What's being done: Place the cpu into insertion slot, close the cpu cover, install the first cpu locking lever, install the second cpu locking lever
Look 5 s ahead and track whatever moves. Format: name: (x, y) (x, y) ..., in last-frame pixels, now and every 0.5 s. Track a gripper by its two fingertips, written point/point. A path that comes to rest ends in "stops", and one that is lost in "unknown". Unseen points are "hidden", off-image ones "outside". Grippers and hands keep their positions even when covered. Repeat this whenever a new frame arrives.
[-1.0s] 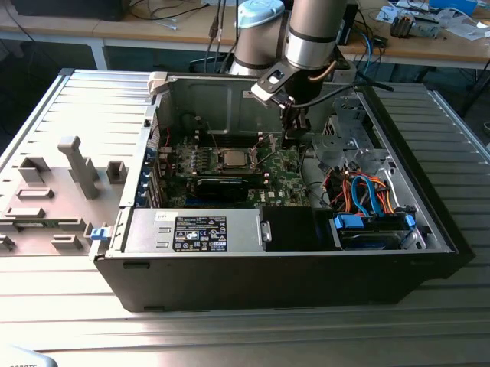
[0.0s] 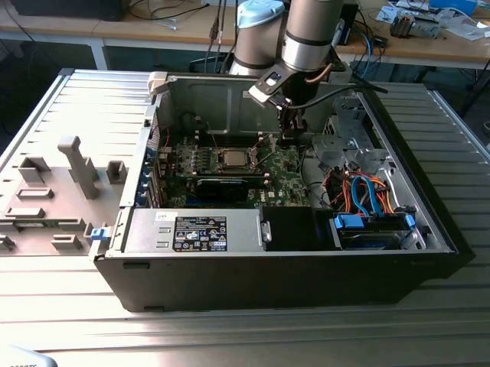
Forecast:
metal CPU socket cover: (257, 151) (252, 153) (246, 154) (240, 156) (234, 158) stops
CPU locking lever: (264, 159) (260, 158) (256, 157) (253, 156) (249, 154) (246, 155) (242, 156) (239, 158) (237, 161) stops
gripper: (283, 145)/(283, 145) (278, 143)/(278, 143) (274, 143)/(274, 143) (270, 142)/(270, 142) (251, 141)/(251, 141) (241, 144)/(241, 144) (236, 147)/(236, 147) (231, 151)/(231, 151) (230, 155)/(230, 155) (228, 157)/(228, 157) (228, 158)/(228, 158)

